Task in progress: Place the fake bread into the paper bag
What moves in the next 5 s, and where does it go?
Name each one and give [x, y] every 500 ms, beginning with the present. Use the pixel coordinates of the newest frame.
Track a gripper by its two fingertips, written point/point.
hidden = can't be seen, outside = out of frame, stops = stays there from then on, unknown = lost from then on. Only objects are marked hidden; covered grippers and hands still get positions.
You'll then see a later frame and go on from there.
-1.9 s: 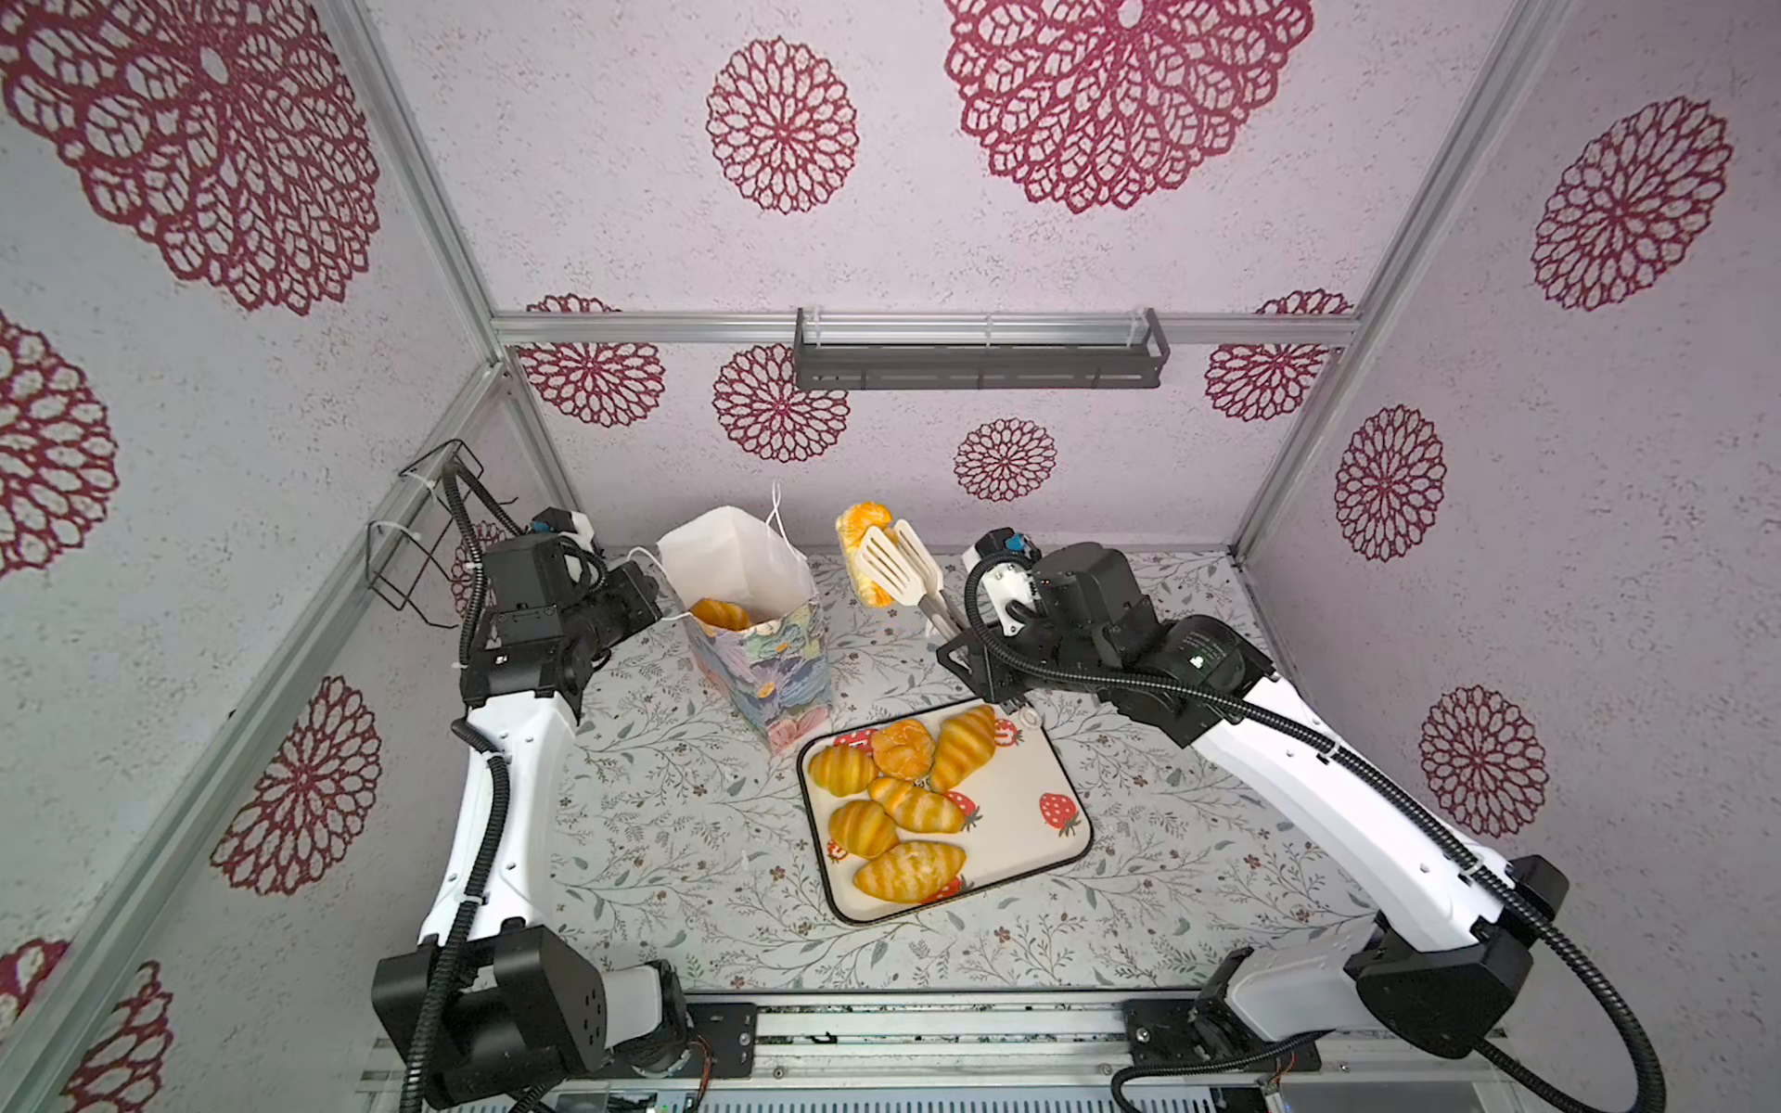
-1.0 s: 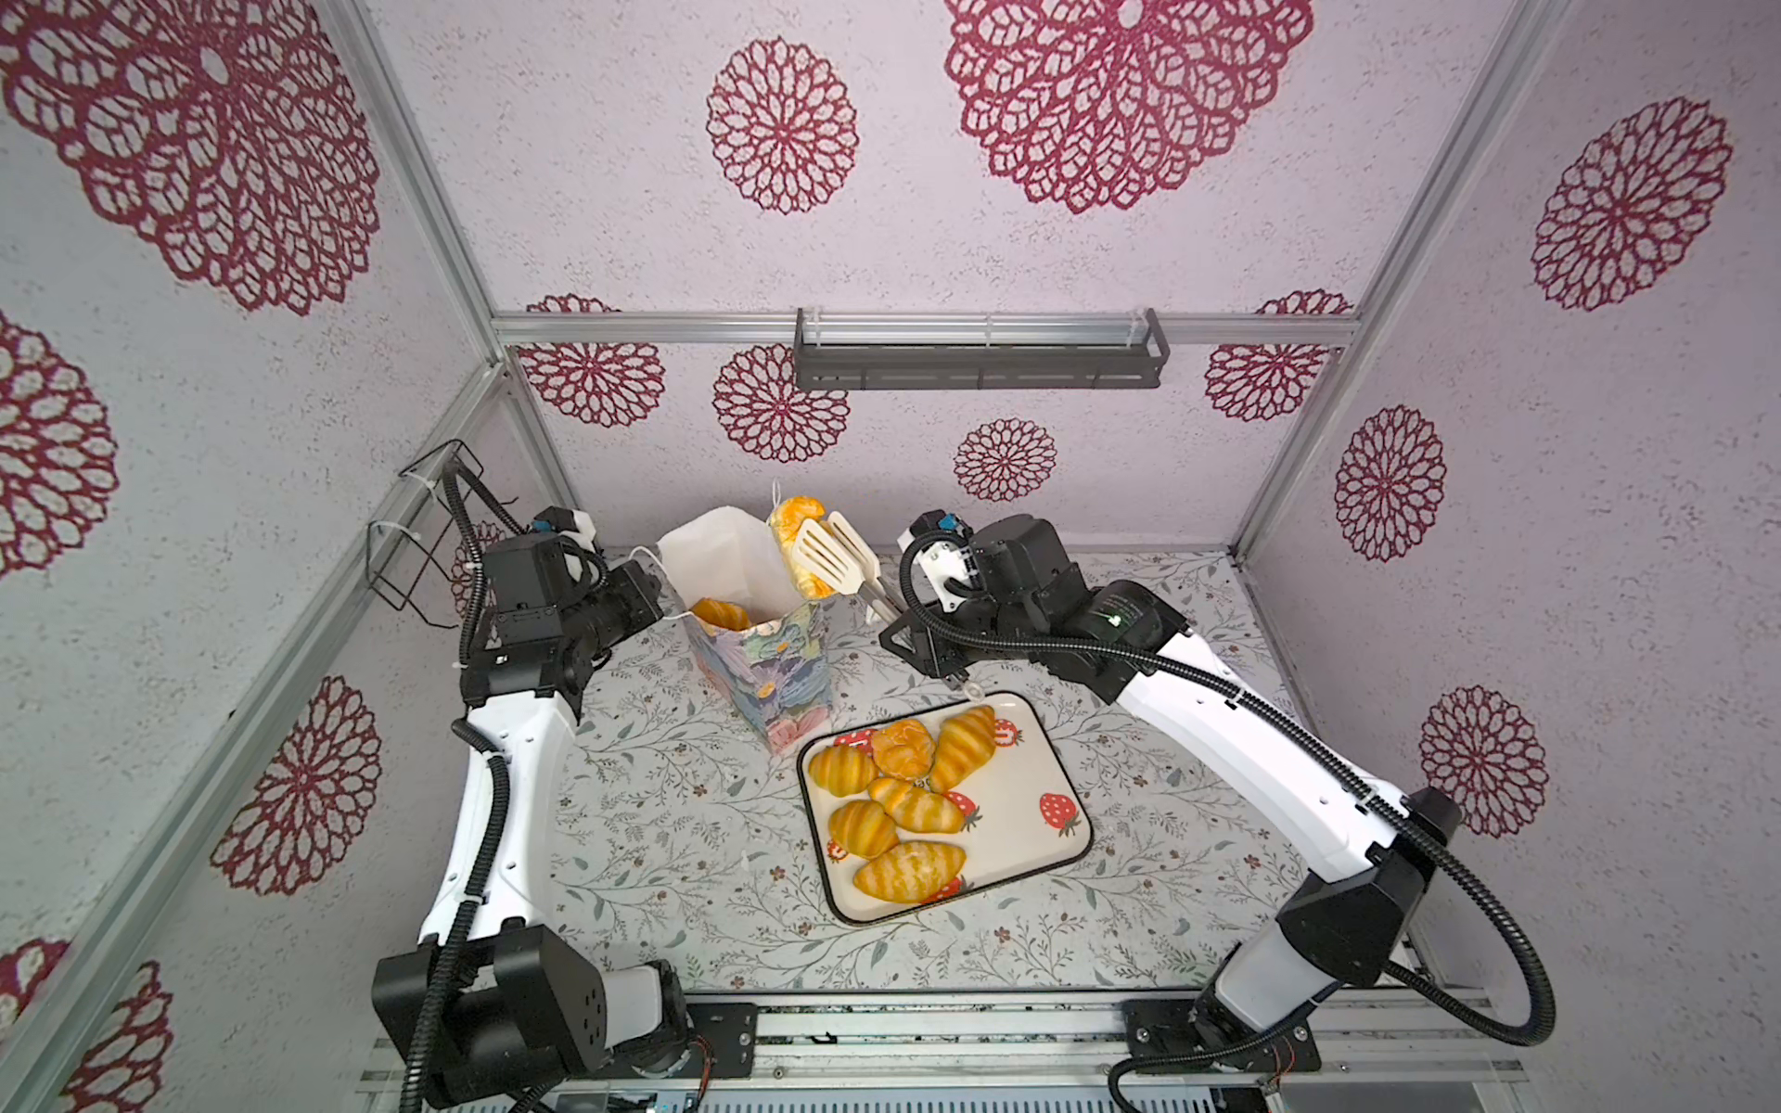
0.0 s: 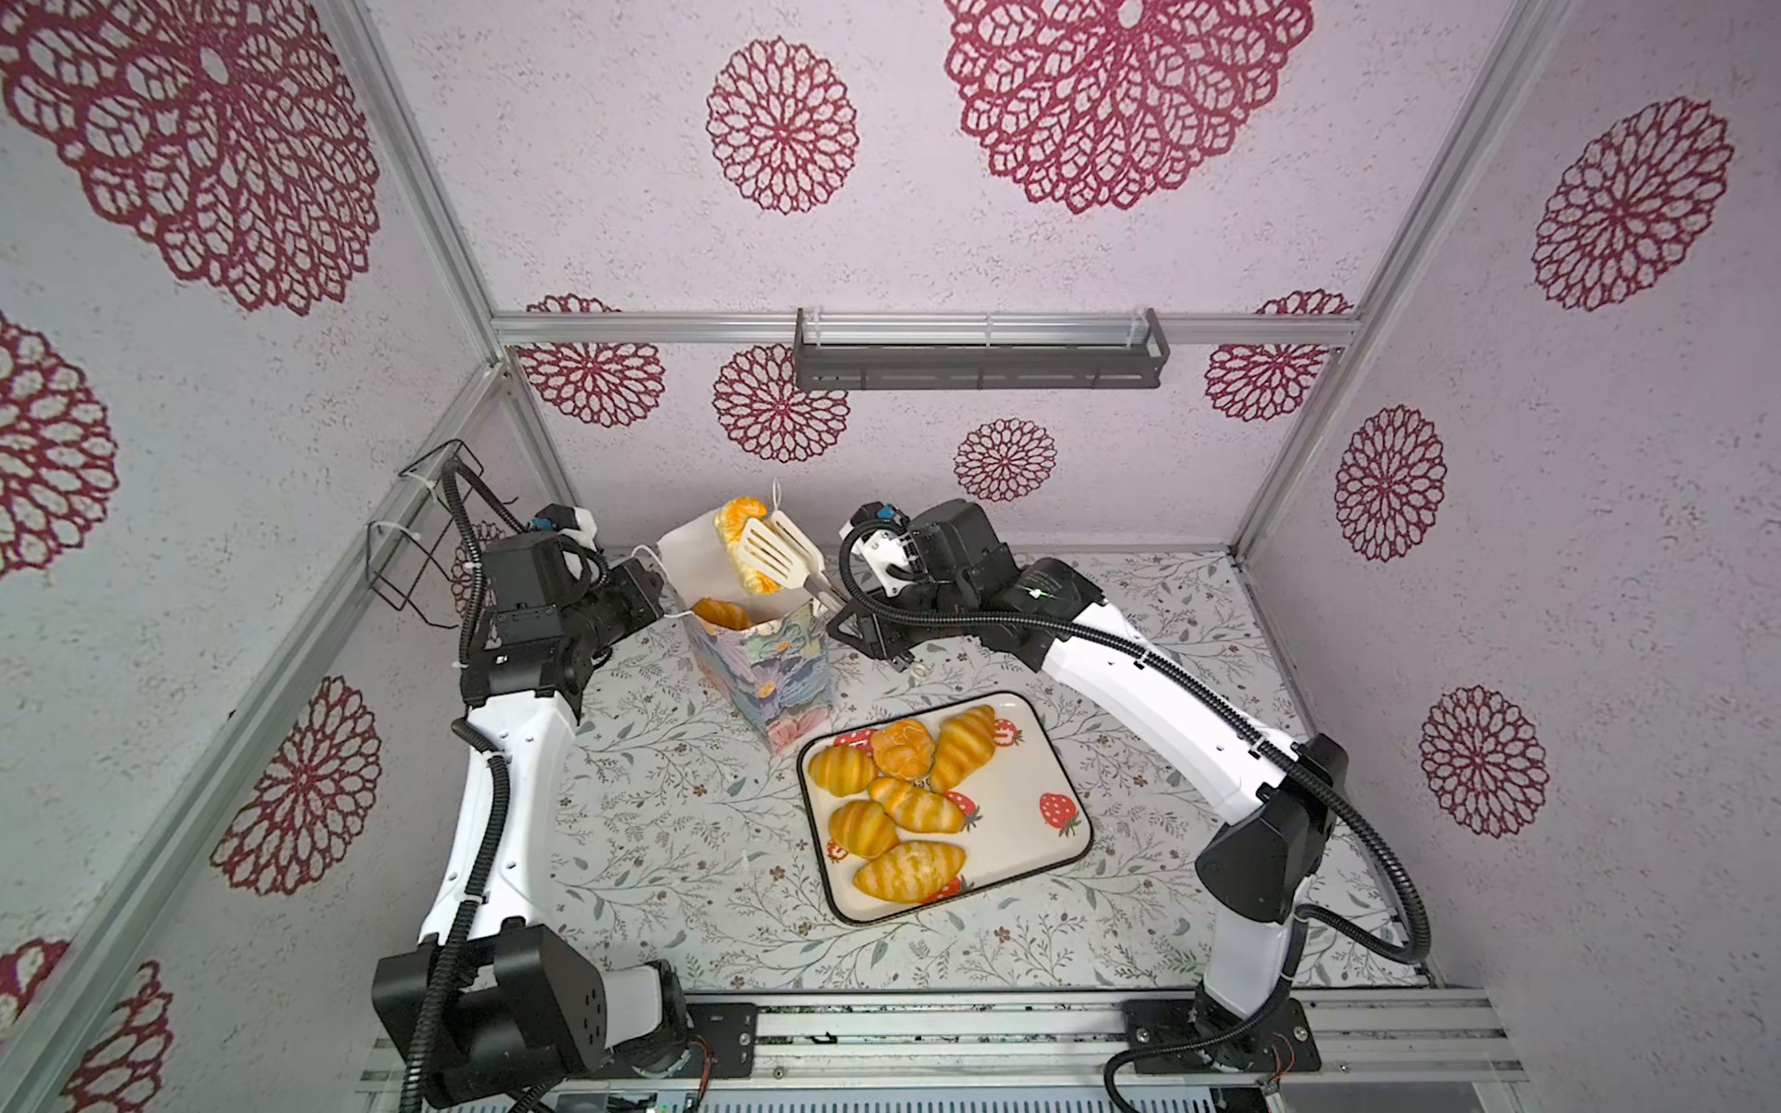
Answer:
round golden pastry: [749, 545] [746, 556] [753, 566] [754, 568] [752, 580] [743, 632] hidden hidden hidden hidden hidden
robot's right gripper: [829, 630]/[847, 622] [826, 638]/[845, 630] [827, 649]/[849, 639] [827, 649]/[849, 639] [826, 649]/[850, 639] [825, 649]/[850, 638] [827, 647]/[853, 636] [844, 629]/[871, 618] [891, 654]/[918, 644] [951, 666]/[979, 660] [983, 711]/[1011, 709]

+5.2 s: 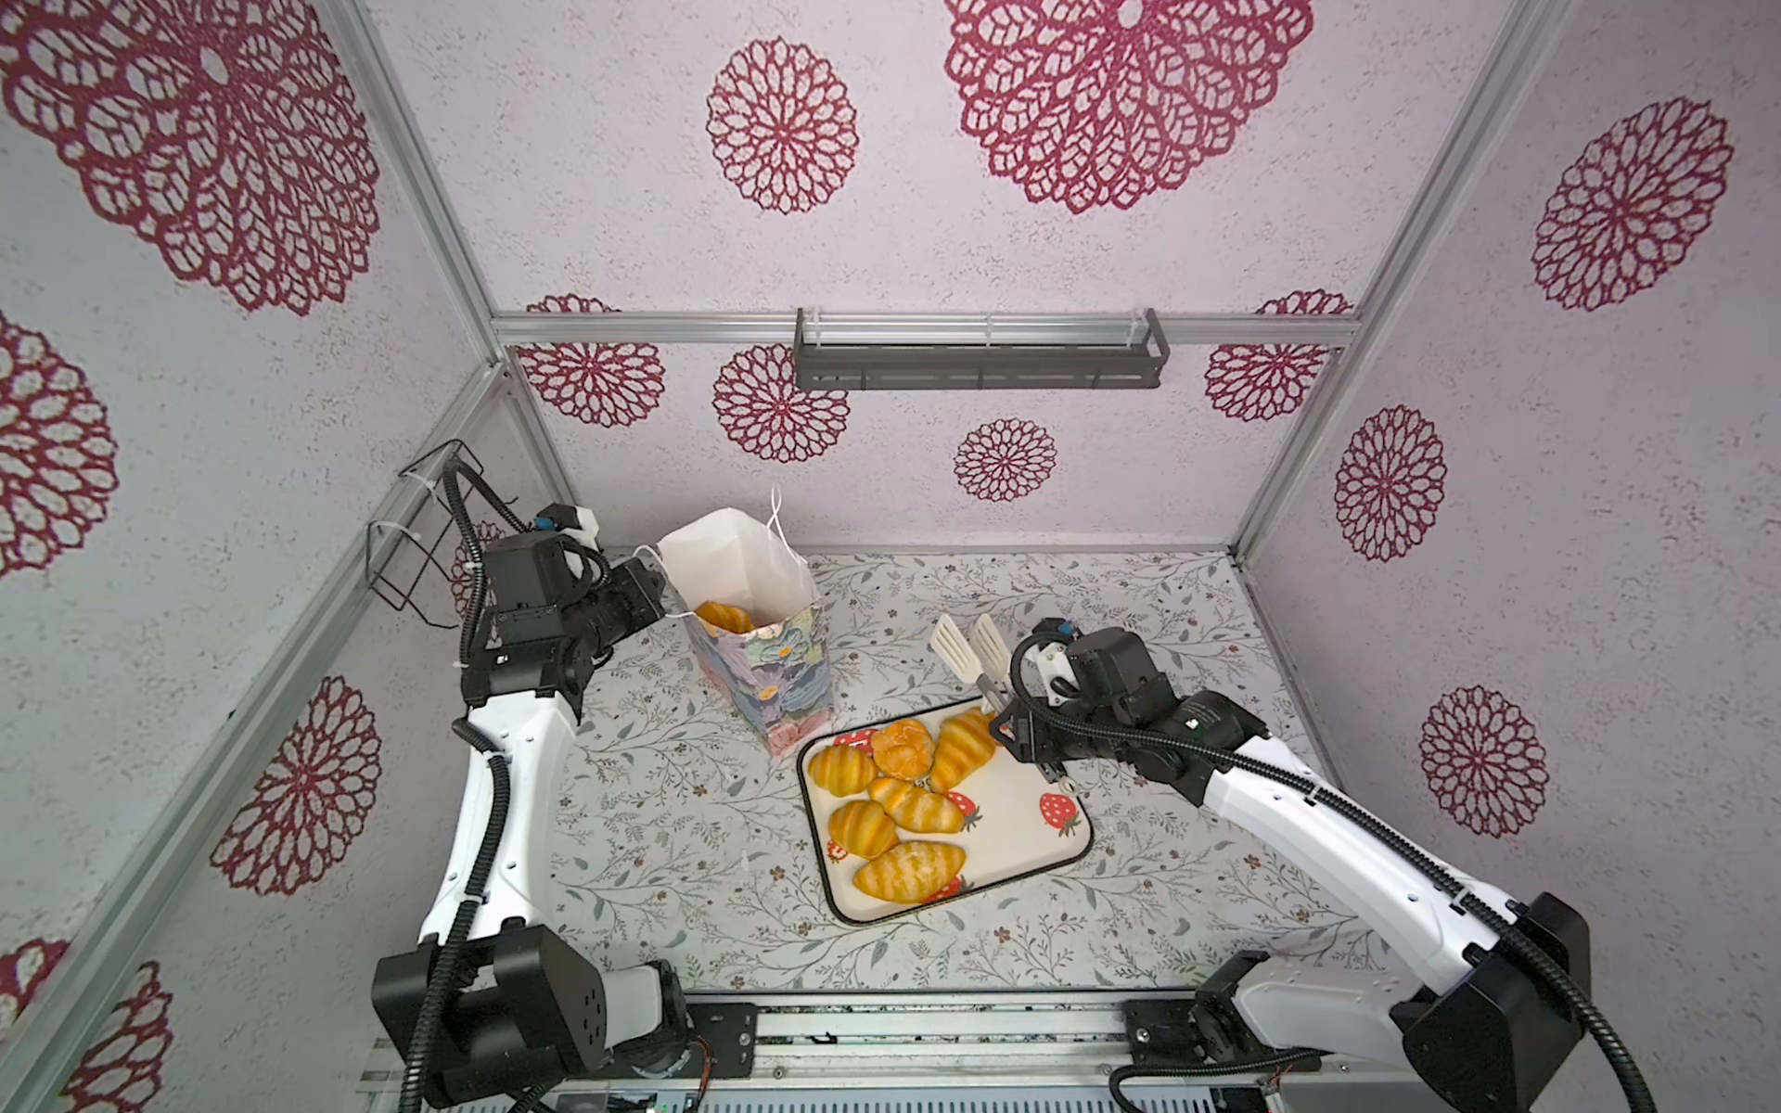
long striped croissant: [963, 746] [963, 746] [963, 746] [963, 746] [963, 746] [963, 746] [962, 746] [961, 746] [962, 742] [966, 721] [951, 685]
robot's right gripper: [992, 728]/[1020, 726] [1003, 763]/[1031, 762] [1010, 792]/[1038, 794] [1013, 811]/[1045, 815] [1006, 805]/[1041, 811] [992, 800]/[1026, 807] [989, 799]/[1022, 805] [993, 799]/[1018, 804] [1003, 800]/[1023, 804] [1016, 780]/[1033, 783] [1005, 747]/[1022, 748]

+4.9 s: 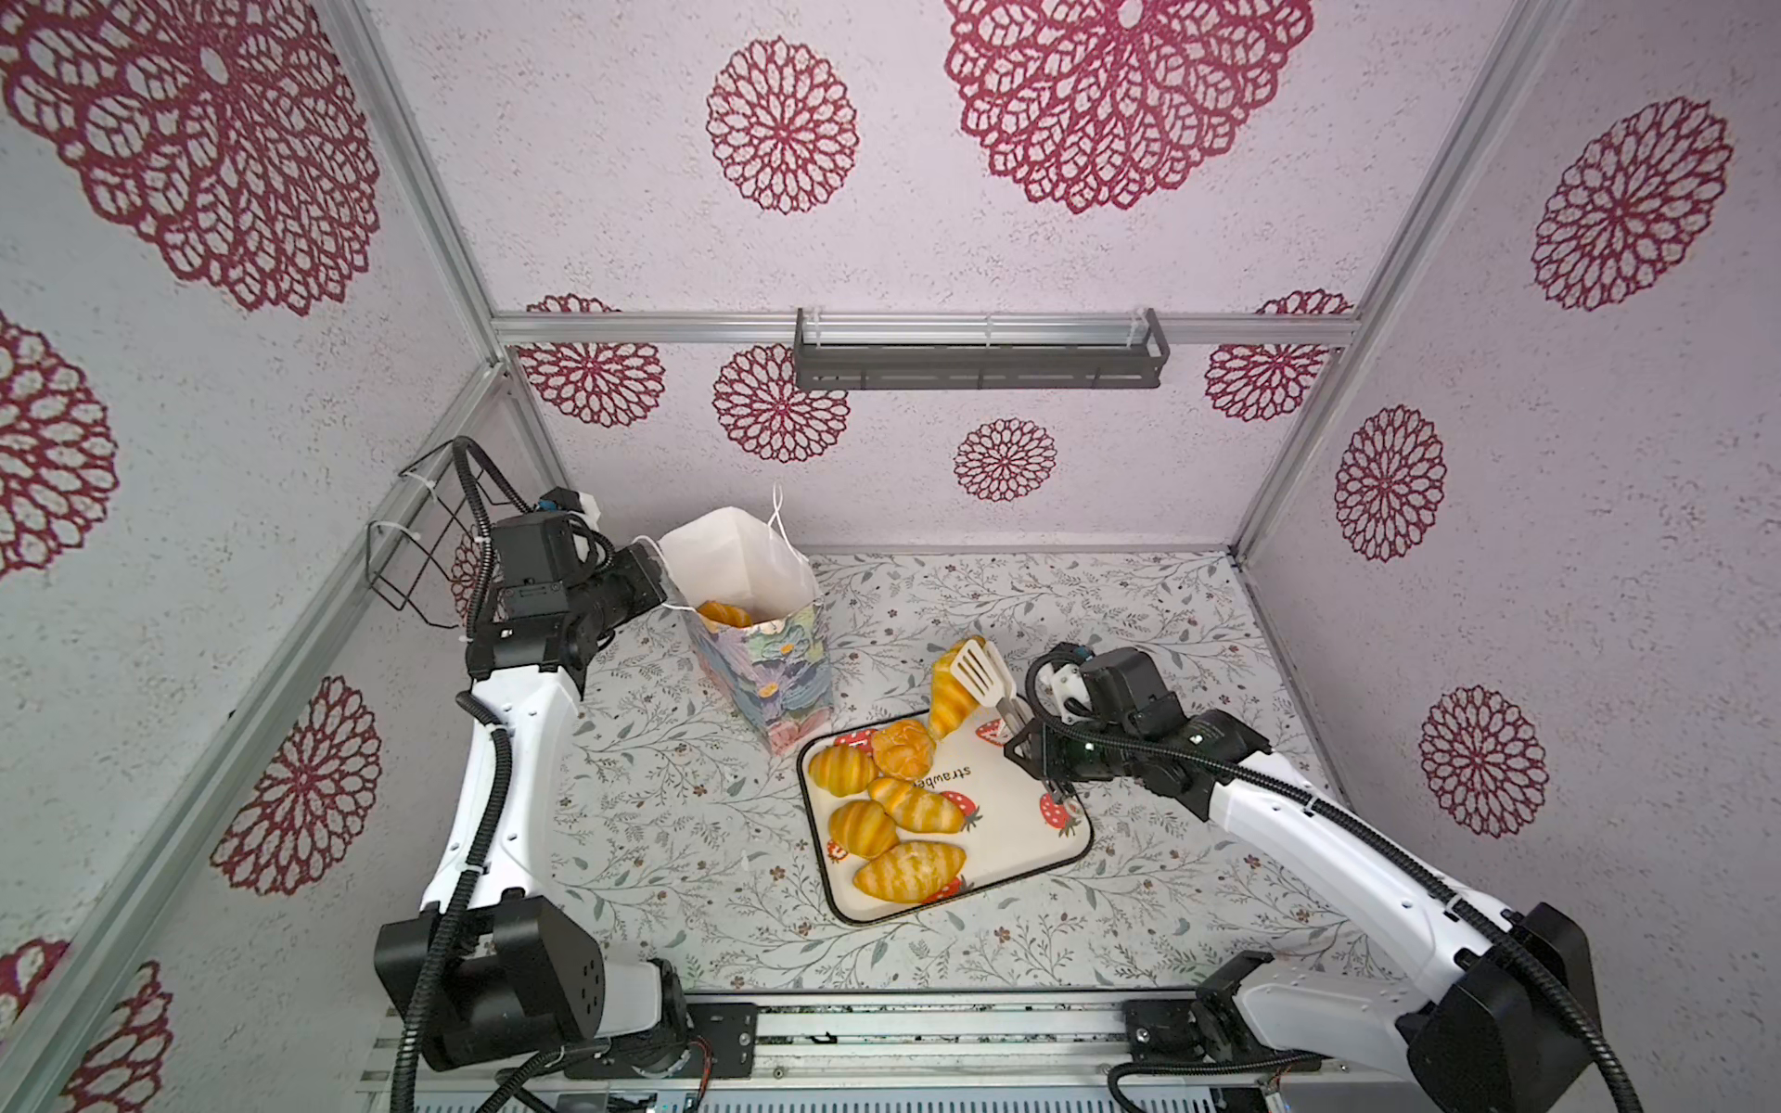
long striped croissant: [954, 687] [929, 666] [879, 646] [832, 616] [794, 593] [759, 558] [731, 555] [730, 570] [723, 584] [713, 602] [719, 609]
robot's right gripper: [1007, 751]/[1023, 752] [990, 736]/[1006, 735] [949, 718]/[964, 714] [911, 689]/[926, 684] [878, 663]/[894, 656] [848, 624]/[864, 616] [819, 614]/[835, 605] [817, 623]/[833, 613] [811, 636]/[826, 626] [801, 649]/[819, 637] [797, 648]/[822, 631]

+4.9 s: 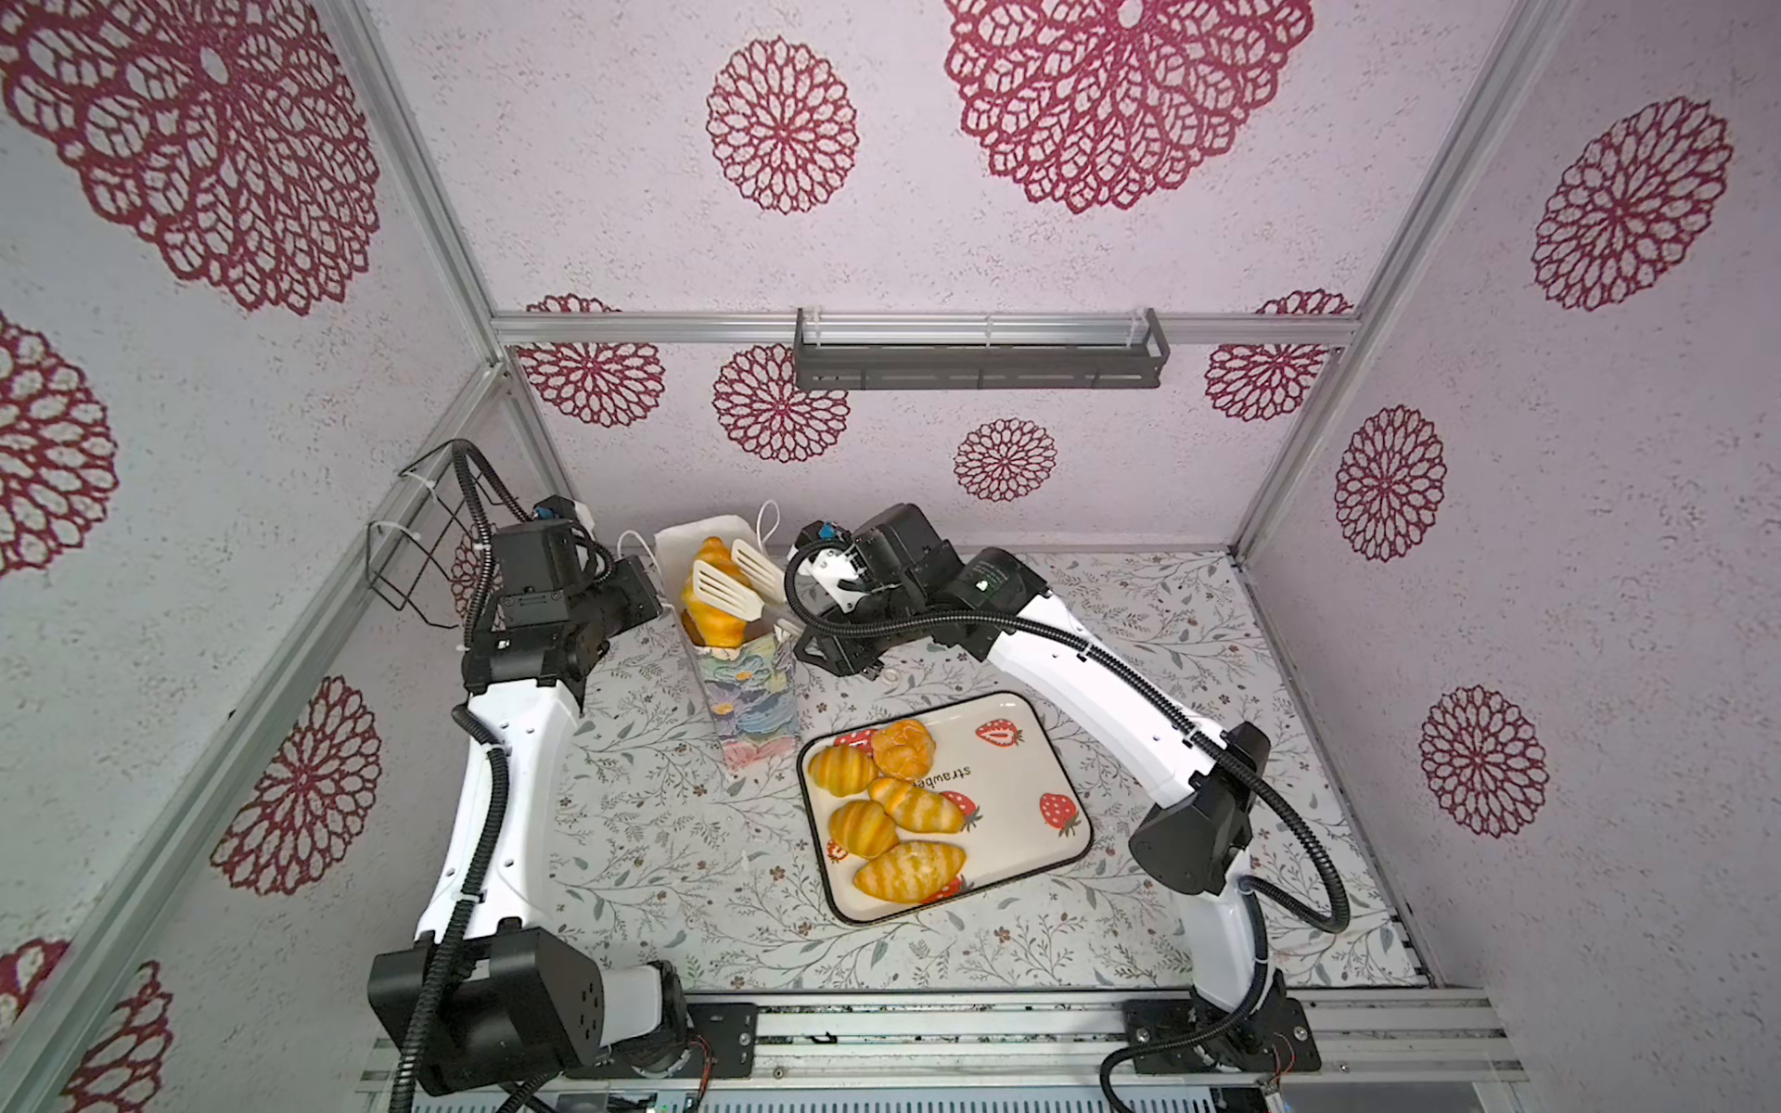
robot's right gripper: [799, 651]/[822, 635] [798, 640]/[823, 623] [824, 638]/[848, 621] [864, 637]/[890, 619] [926, 660]/[952, 646] [964, 709]/[991, 699] [976, 754]/[1001, 750] [983, 783]/[1002, 781] [976, 802]/[997, 801] stops

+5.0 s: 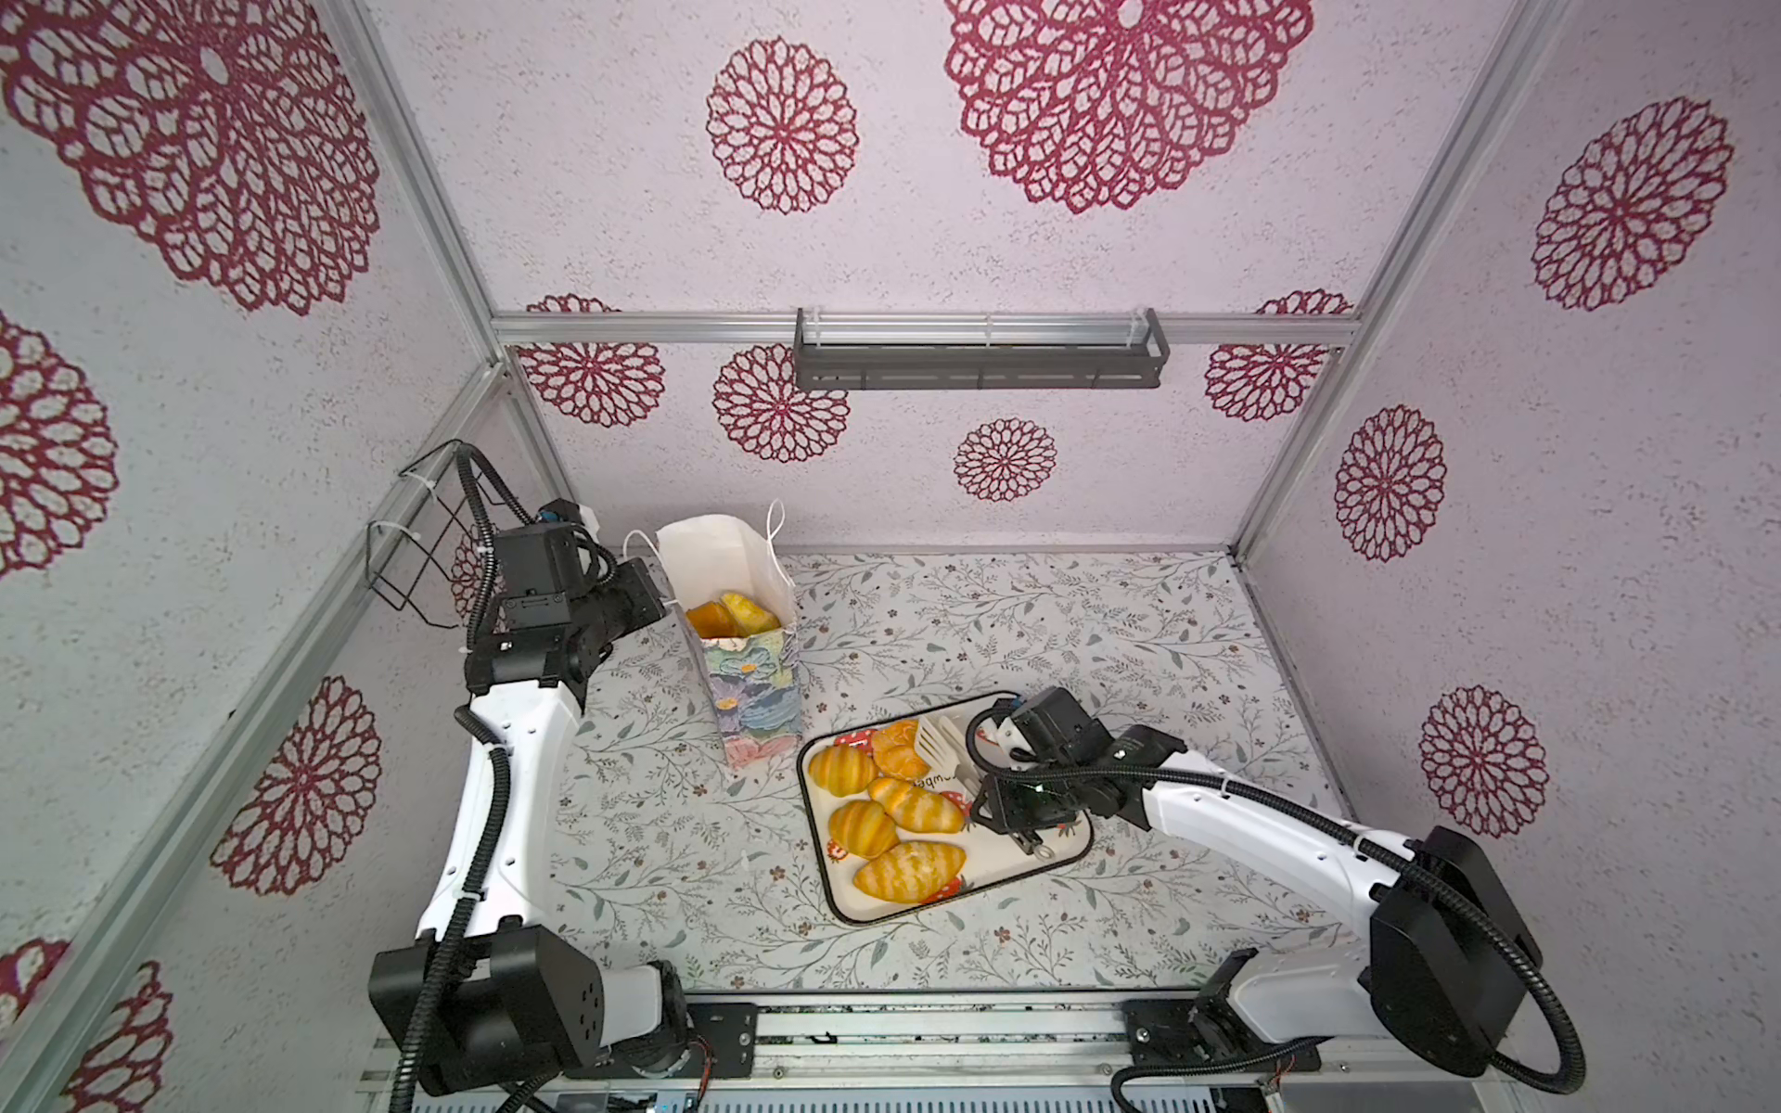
round orange bun: [902, 748] [902, 748] [907, 746] [918, 738] [914, 712] [893, 664] [852, 612] [802, 590] [745, 575] [708, 571] [702, 580]
robot's left gripper: [649, 584]/[652, 582] [649, 584]/[651, 582] [649, 583]/[652, 582] [650, 583]/[652, 582] [650, 583]/[653, 581] [661, 582]/[664, 581] [640, 585]/[643, 583] [614, 591]/[617, 590] stops
robot's right gripper: [972, 815]/[993, 813] [971, 815]/[990, 814] [976, 813]/[990, 811] [990, 809]/[1004, 808] [987, 786]/[1001, 784] [974, 746]/[988, 744] [945, 699]/[959, 695] [904, 679]/[917, 674] [858, 661]/[871, 654] [823, 646]/[835, 639] [812, 649]/[824, 642]

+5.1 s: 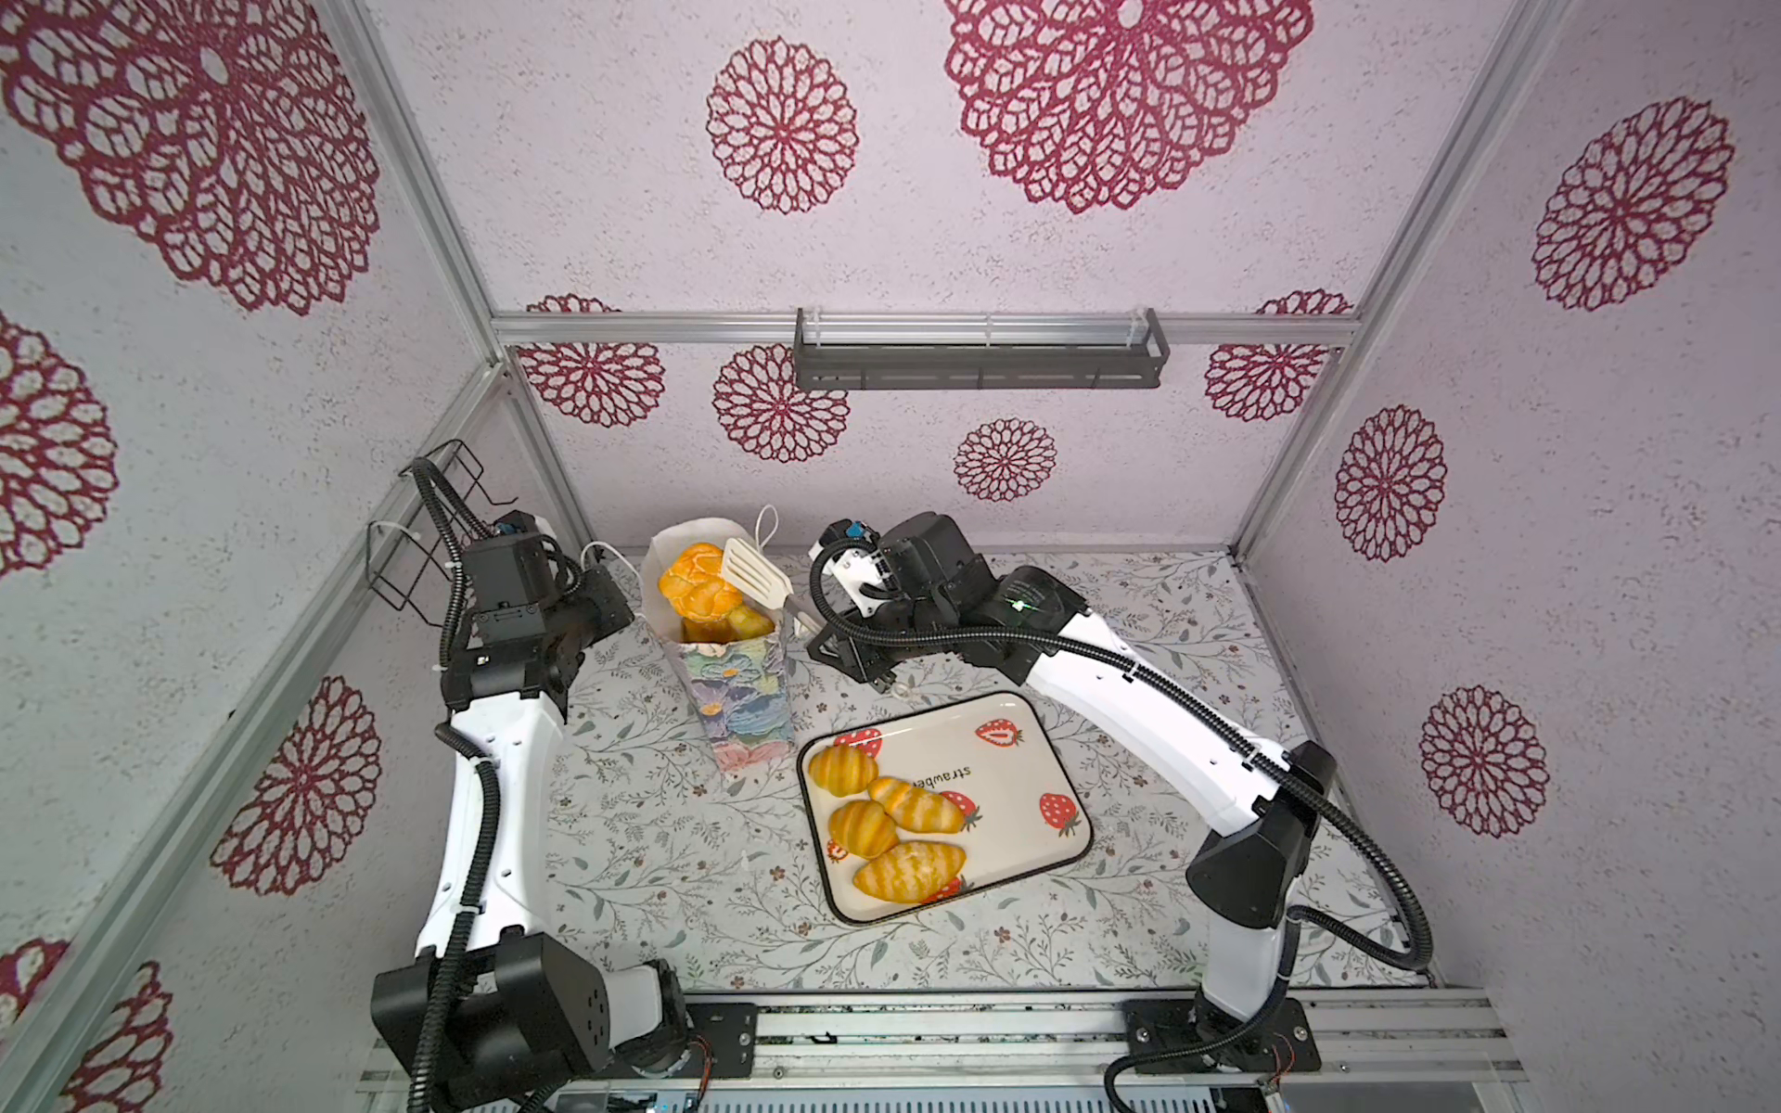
round orange bun: [701, 582] [708, 599] [706, 628] stops
robot's right gripper: [812, 650]/[825, 643] [819, 647]/[834, 640] [818, 647]/[838, 638] [842, 646]/[862, 636] [887, 669]/[908, 658] [912, 723]/[932, 713] [920, 748]/[940, 738] [922, 778]/[944, 766] [917, 787]/[941, 773] [909, 806]/[935, 788] [906, 820]/[931, 800]

